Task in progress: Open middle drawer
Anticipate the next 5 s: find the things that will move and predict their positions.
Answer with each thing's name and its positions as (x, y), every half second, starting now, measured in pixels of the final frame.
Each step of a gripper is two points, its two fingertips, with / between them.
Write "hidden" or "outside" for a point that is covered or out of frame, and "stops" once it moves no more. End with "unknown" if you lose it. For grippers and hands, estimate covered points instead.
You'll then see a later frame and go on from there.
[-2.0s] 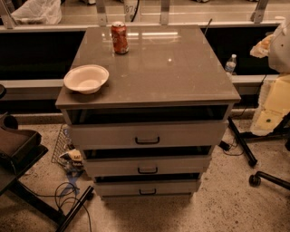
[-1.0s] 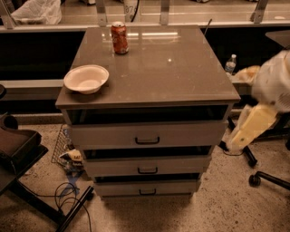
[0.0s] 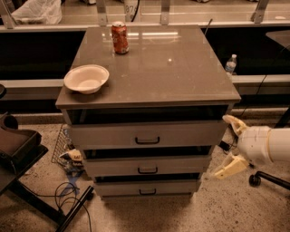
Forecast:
white robot gripper with yellow fingers: (223, 117)/(215, 176) (221, 129)/(216, 188) (220, 133)/(216, 194) (213, 143)/(209, 200) (205, 150)/(199, 202) (196, 150)/(187, 198) (187, 150)/(178, 196) (180, 149)/(171, 191) (178, 146)/(166, 185) (178, 146)/(165, 184) (173, 149)/(164, 178)

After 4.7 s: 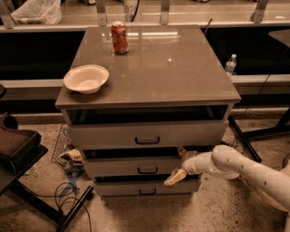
white robot gripper with yellow fingers: (178, 146)/(165, 184) (170, 151)/(163, 175) (167, 154)/(163, 171) (166, 157)/(163, 170) (164, 160)/(163, 169) (164, 160)/(163, 169) (164, 160)/(163, 169) (164, 160)/(163, 169) (164, 160)/(163, 169) (164, 160)/(163, 169) (168, 154)/(162, 179)

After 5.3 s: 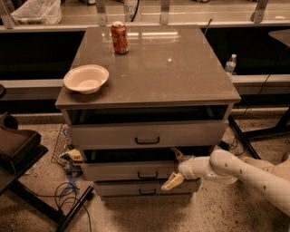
grey drawer with black handle: (147, 164) (147, 164) (147, 164) (147, 164) (147, 164) (147, 165) (147, 167) (147, 169) stops
white robot gripper with yellow fingers: (171, 149)/(162, 188) (173, 147)/(164, 188) (175, 146)/(165, 188) (173, 149)/(165, 185) (164, 157)/(162, 176) (163, 160)/(162, 170) (163, 162)/(163, 170) (165, 170)/(164, 178) (168, 180)/(168, 186) (175, 198)/(175, 202) (180, 207)/(180, 211)

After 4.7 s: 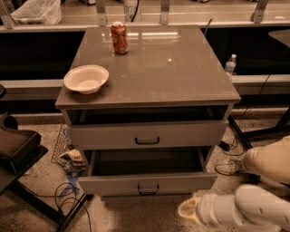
white robot gripper with yellow fingers: (179, 208)/(179, 212) (180, 206)/(180, 210) (180, 191)/(180, 194) (180, 171)/(180, 174) (178, 158)/(178, 161) (173, 158)/(173, 162) (171, 162)/(170, 165) (169, 165)/(169, 168) (169, 167)/(169, 170) (170, 159)/(169, 162) (168, 164)/(167, 167)

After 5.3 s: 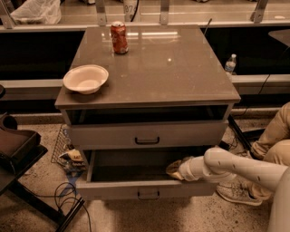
grey drawer with black handle: (147, 175) (148, 178) (148, 181) (148, 183) (148, 183) (148, 183) (148, 183) (148, 188) stops
white robot gripper with yellow fingers: (167, 169)/(166, 172) (168, 175)/(167, 178) (169, 181)/(168, 184) (169, 184)/(169, 188) (169, 184)/(168, 188) (168, 184)/(167, 188) (169, 179)/(165, 191) (176, 168)/(165, 204) (173, 171)/(165, 205) (168, 181)/(165, 194) (169, 195)/(169, 198)

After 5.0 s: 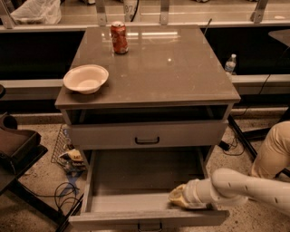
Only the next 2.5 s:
grey drawer with black handle: (148, 189) (148, 194) (149, 201) stops
white robot gripper with yellow fingers: (169, 195)/(169, 198) (170, 205)/(169, 208) (171, 216)/(170, 220) (171, 215)/(170, 219) (171, 213)/(169, 221) (172, 210)/(167, 225)

